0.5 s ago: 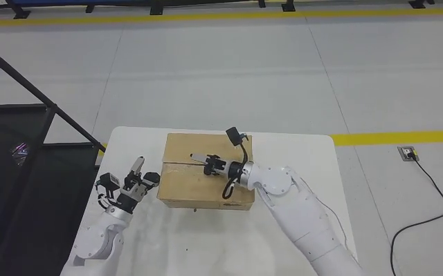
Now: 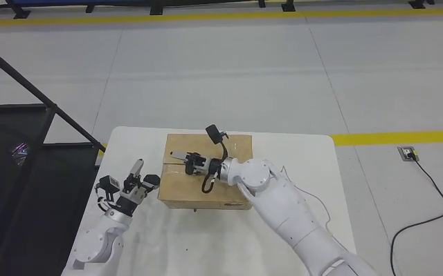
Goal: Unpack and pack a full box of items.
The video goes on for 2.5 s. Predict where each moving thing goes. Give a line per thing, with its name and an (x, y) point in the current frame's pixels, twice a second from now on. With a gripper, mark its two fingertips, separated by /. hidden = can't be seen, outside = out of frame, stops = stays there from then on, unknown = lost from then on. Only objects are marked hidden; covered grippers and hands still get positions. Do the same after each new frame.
robot's left gripper: (157, 177)/(140, 159) (156, 178)/(138, 160) (149, 178)/(129, 161) (135, 176)/(111, 160) (124, 173)/(97, 158) (117, 172)/(90, 157)
robot's right gripper: (172, 153)/(189, 166) (152, 156)/(173, 169) (155, 152)/(173, 164) (181, 142)/(191, 153) (221, 142)/(227, 147) (265, 149)/(284, 155)

